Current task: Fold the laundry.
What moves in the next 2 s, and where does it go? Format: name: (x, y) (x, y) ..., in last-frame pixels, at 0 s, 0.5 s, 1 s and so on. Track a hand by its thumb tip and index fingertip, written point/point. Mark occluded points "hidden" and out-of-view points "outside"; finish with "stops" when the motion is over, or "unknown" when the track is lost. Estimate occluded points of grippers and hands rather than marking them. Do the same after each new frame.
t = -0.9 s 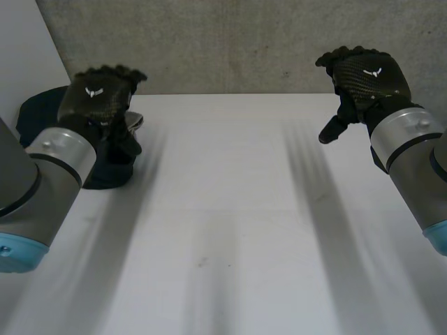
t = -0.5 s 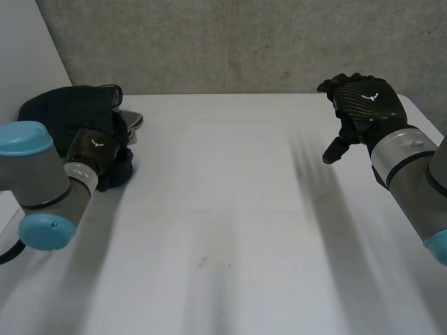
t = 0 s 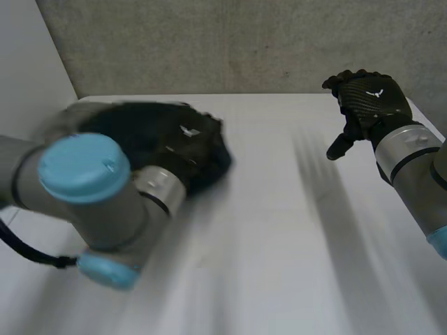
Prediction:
dark navy shorts: (151, 151) (191, 193) (191, 193) (194, 191) (193, 172)
left robot hand: (205, 163)/(221, 133) (224, 203)/(252, 130) (112, 184)/(123, 129) (125, 180)/(138, 156) (152, 110)/(168, 79)
right robot hand: (330, 156)/(324, 87) (336, 156)/(328, 87) (271, 209)/(244, 142) (263, 193)/(242, 139) (259, 151)/(238, 92)

